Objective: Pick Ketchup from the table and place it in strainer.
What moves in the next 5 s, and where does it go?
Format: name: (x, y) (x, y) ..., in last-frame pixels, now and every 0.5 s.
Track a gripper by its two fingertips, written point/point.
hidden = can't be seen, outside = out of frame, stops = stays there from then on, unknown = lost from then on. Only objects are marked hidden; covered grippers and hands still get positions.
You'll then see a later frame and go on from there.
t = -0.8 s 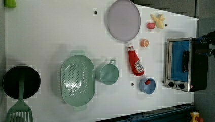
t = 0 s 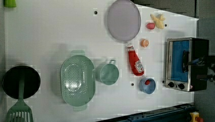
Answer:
red ketchup bottle: (135, 61) (135, 61) (135, 61) (135, 61) (135, 61) (135, 59) (146, 55) (161, 51) (151, 56) (114, 71) (80, 84)
robot gripper: (187, 64)/(196, 77) (163, 71)/(171, 73) (151, 69)/(156, 71) (140, 68)/(143, 69) (132, 67)/(135, 68) (131, 66)/(132, 66) (141, 63)/(143, 64) (156, 61)/(158, 61) (146, 67)/(148, 68) (110, 83)/(111, 85) (78, 96)/(79, 98)

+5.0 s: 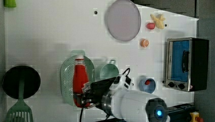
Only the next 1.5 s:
red ketchup bottle: (81, 84) (79, 83) (77, 82) (76, 82)
robot gripper: (77, 97)/(78, 100) (93, 78)/(94, 79) (109, 59)/(110, 58) (118, 48)/(119, 46)

